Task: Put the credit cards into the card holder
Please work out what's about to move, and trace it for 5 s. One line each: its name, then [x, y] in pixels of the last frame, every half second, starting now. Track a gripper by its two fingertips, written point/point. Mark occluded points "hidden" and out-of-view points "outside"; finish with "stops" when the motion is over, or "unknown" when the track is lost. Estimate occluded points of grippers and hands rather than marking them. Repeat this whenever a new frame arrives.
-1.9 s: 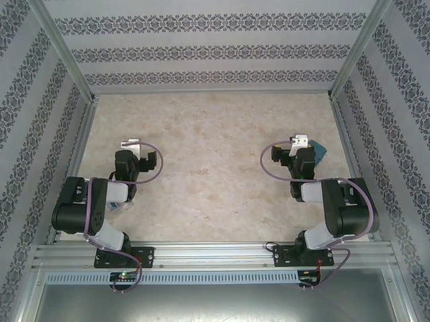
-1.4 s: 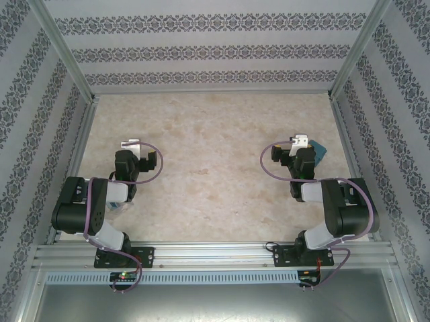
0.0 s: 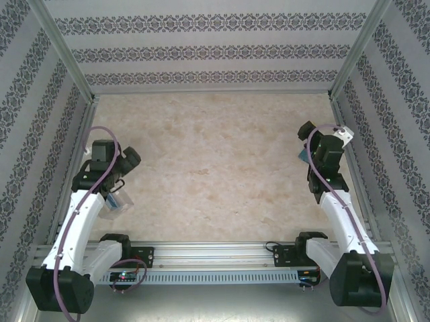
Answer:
clear plastic box with blue cards: [115, 203] [115, 203] [116, 203] [120, 200] [137, 187] [180, 157] [202, 142] stops
teal card holder: [314, 153] [314, 153] [314, 153] [314, 153] [314, 153] [314, 153] [314, 153] hidden hidden [309, 154] [297, 157]
robot's left gripper: [112, 172]/[132, 156] [117, 200]/[135, 185] [123, 197]/[136, 186] [128, 194]/[135, 188] [144, 185]/[146, 184] [189, 157]/[191, 157] [211, 146]/[225, 144] [200, 131]/[220, 132] [166, 160]/[188, 162] [158, 162]/[182, 165] [162, 161]/[187, 164]
robot's right gripper: [310, 125]/[328, 140] [263, 156]/[283, 165] [264, 152]/[282, 162] [266, 151]/[285, 161] [266, 151]/[285, 162] [272, 155]/[290, 166] [287, 162]/[304, 177] [300, 149]/[319, 163] [304, 146]/[322, 159] [302, 144]/[319, 155] [292, 152]/[306, 159]

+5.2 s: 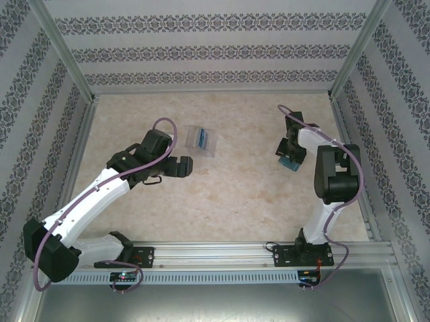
teal card holder: [292, 159] [251, 173] [236, 181] [230, 181] [225, 181] [223, 181] [222, 180] [223, 180] [219, 180] [214, 179] [212, 179]
robot's left gripper: [165, 162]/[188, 165] [169, 177]/[191, 177] [185, 185]/[201, 183] [202, 181]/[213, 180] [209, 186]/[216, 184] [209, 182]/[218, 181] [207, 180]/[215, 180] [212, 181]/[213, 181] [212, 174]/[212, 174] [196, 181]/[207, 179] [200, 181]/[206, 180]
robot's right gripper: [283, 155]/[295, 160] [242, 176]/[255, 176] [241, 172]/[255, 173] [237, 179]/[246, 181] [230, 181]/[236, 183] [228, 183]/[233, 185] [228, 184]/[234, 186] [228, 184]/[233, 186] [218, 174]/[226, 177] [216, 172]/[225, 174] [216, 176]/[223, 178]

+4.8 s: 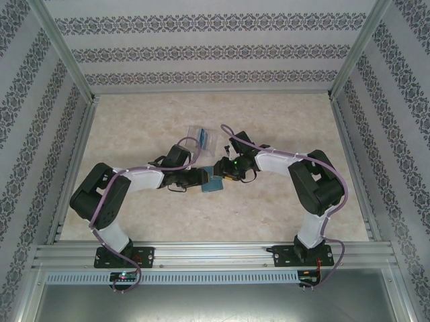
robot's left gripper: [198, 182]/[207, 180] [205, 180]/[205, 179] [202, 172]/[203, 172] [203, 172]/[203, 172] [204, 173]/[205, 172] [205, 173]/[205, 172] [205, 175]/[205, 174] [204, 177]/[204, 177] [204, 177]/[205, 176] [204, 177]/[204, 176] [196, 182]/[205, 179]
robot's right gripper: [215, 174]/[223, 177] [216, 176]/[223, 178] [215, 171]/[225, 174] [210, 174]/[218, 175] [212, 174]/[218, 174] [225, 171]/[225, 171] [214, 172]/[220, 172] [210, 176]/[217, 175] [213, 175]/[215, 174] [218, 173]/[218, 173] [231, 177]/[231, 177]

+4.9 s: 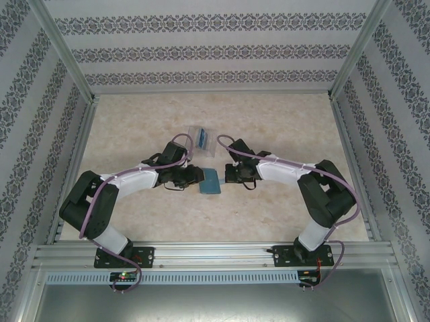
teal card holder: [210, 181] [207, 182] [199, 181] [196, 181] [194, 182] [194, 182] [194, 183] stops
robot's left gripper: [198, 181]/[204, 179] [188, 183]/[203, 179] [183, 185]/[199, 176] [183, 184]/[195, 177] [182, 183]/[195, 175] [177, 184]/[193, 177] [178, 184]/[194, 177] [181, 183]/[192, 179] [178, 185]/[194, 179] [180, 183]/[188, 181] [181, 183]/[185, 182]
robot's right gripper: [231, 177]/[231, 177] [220, 175]/[220, 175] [207, 169]/[207, 169] [202, 169]/[202, 169] [201, 168]/[201, 168] [200, 170]/[200, 170] [201, 171]/[201, 171] [202, 171]/[202, 171] [202, 172]/[202, 172] [204, 172]/[204, 172] [209, 174]/[215, 174]

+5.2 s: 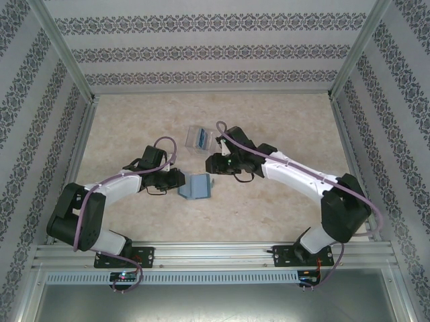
robot's left gripper: [182, 183]/[185, 182] [183, 182]/[187, 180] [184, 182]/[186, 181] [185, 183]/[186, 182] [185, 181]/[192, 177] [184, 181]/[189, 178] [184, 180]/[192, 177] [186, 181]/[191, 179] [187, 178]/[189, 178] [188, 178]/[188, 178] [191, 178]/[191, 178]
robot's right gripper: [208, 168]/[216, 169] [194, 183]/[195, 183] [191, 183]/[191, 183] [193, 186]/[193, 186] [194, 185]/[194, 185] [196, 185]/[196, 185] [194, 185]/[196, 185] [193, 185]/[197, 186] [194, 184]/[198, 185] stops

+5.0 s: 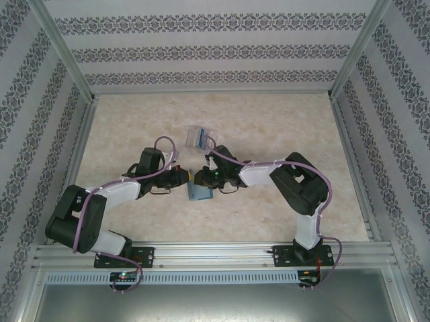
robot's right gripper: [196, 182]/[199, 183] [199, 179]/[204, 181] [206, 177]/[215, 180] [200, 176]/[212, 176] [212, 173]/[224, 175] [205, 180]/[216, 183] [207, 182]/[210, 184] [213, 182]/[220, 184] [222, 183]/[231, 184] [200, 184]/[209, 185] [204, 188]/[211, 188]

